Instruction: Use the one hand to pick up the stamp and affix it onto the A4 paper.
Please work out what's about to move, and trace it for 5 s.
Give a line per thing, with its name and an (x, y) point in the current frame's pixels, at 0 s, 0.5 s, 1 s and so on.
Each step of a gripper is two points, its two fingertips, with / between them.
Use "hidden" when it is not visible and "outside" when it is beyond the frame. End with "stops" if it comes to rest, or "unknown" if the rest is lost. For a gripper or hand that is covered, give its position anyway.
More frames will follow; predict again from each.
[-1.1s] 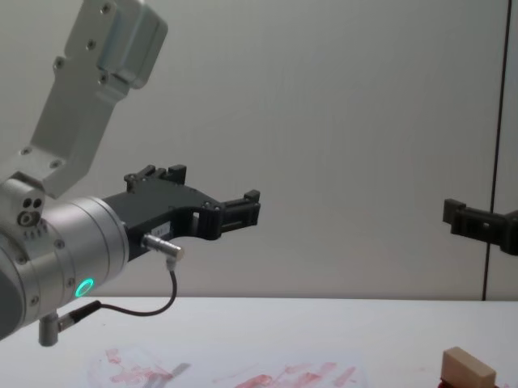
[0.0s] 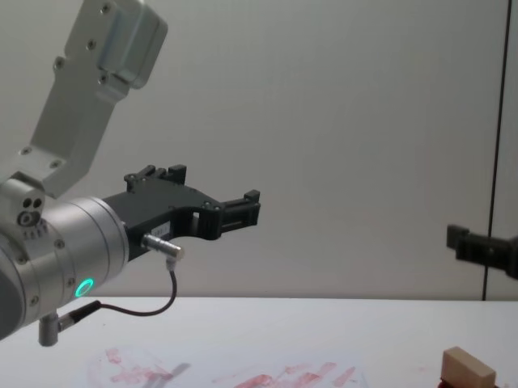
wooden block stamp: (468, 373) (468, 373) (468, 373) (468, 373) (468, 373) (465, 370) (443, 358) (391, 332) (351, 342) (335, 365) (330, 379)
right gripper: (452, 236)/(516, 218) (457, 300)/(516, 279) (452, 345)/(513, 321) (448, 366)/(503, 344) (448, 380)/(494, 361) (451, 372)/(481, 361) (433, 357)/(453, 350) (381, 331)/(402, 322) (342, 341)/(363, 332) (324, 364)/(345, 356) (319, 379)/(340, 370)

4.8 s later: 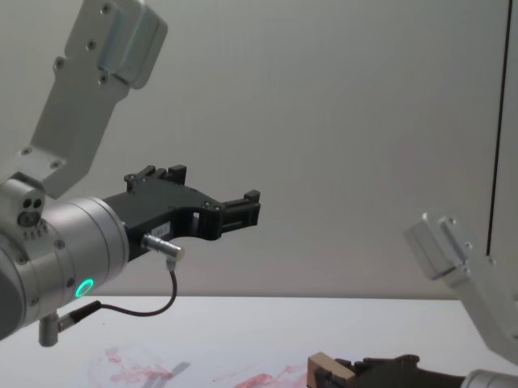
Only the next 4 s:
wooden block stamp: (330, 378) (329, 381) (331, 361) (370, 285) (423, 289) (454, 323) (465, 347) (471, 368) (469, 374)
right gripper: (320, 377)/(341, 369) (318, 381)/(338, 372) (321, 361)/(342, 352) (361, 281)/(382, 274) (414, 285)/(435, 278) (444, 320)/(465, 313) (454, 346)/(476, 339) (457, 368)/(481, 358) (446, 374)/(483, 356)

